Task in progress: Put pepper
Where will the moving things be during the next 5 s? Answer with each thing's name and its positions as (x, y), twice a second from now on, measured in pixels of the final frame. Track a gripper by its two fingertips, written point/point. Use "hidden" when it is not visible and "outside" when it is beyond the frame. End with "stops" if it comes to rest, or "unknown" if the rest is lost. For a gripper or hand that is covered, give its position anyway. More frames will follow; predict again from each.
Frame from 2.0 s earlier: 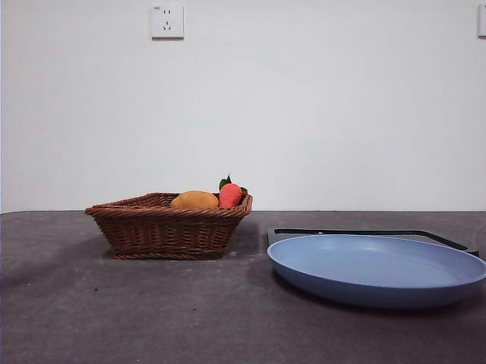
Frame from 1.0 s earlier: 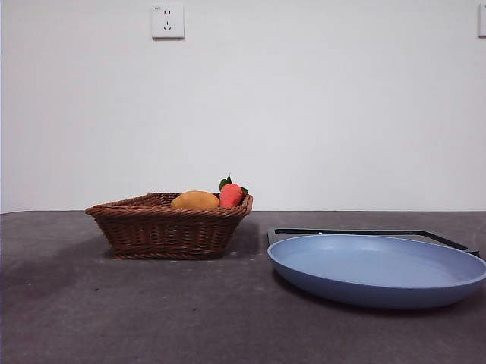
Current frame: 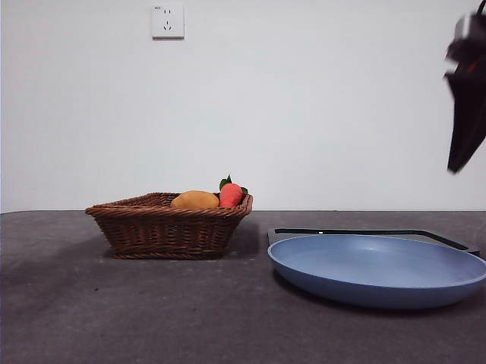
blue plate: (377, 271) (377, 271) (377, 272) (380, 242) (391, 162) (405, 96) (413, 72) (413, 72) (413, 73) (391, 125) (361, 167)
green pepper: hidden hidden hidden hidden hidden hidden hidden hidden (177, 206) (192, 127) (291, 116)
left gripper: outside outside outside outside (109, 106)/(148, 93) (140, 154)/(179, 147) (164, 214)/(201, 213) (162, 232)/(189, 233) (162, 215)/(183, 219) (174, 127)/(202, 130) (274, 119)/(307, 123)
right gripper: (452, 172)/(484, 186) (439, 238)/(483, 254) (445, 264)/(473, 278) (456, 238)/(466, 248) (471, 151)/(480, 161) outside outside outside outside (466, 130)/(480, 137) (438, 165)/(449, 169)

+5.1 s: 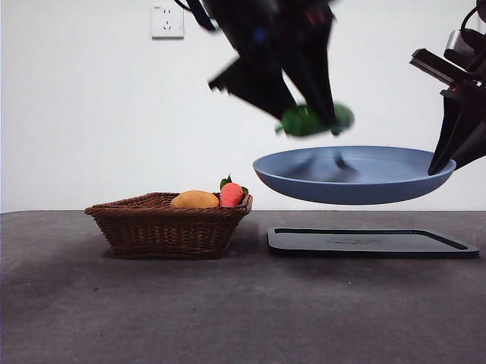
blue plate: (355, 174) (349, 175) (355, 178) (365, 199) (351, 216) (351, 229) stops
green pepper: (316, 120) (332, 166) (340, 167) (355, 192) (345, 212) (345, 224) stops
left gripper: (299, 124)/(333, 127) (310, 173)/(348, 176) (315, 142)/(348, 132) outside outside outside outside outside outside outside outside
right gripper: (431, 174)/(441, 177) (427, 171)/(439, 177) (434, 175)/(445, 183) (436, 198)/(443, 206) (410, 216)/(418, 223) (406, 228)/(420, 240) (429, 130)/(453, 142) (456, 19)/(484, 32) outside outside outside

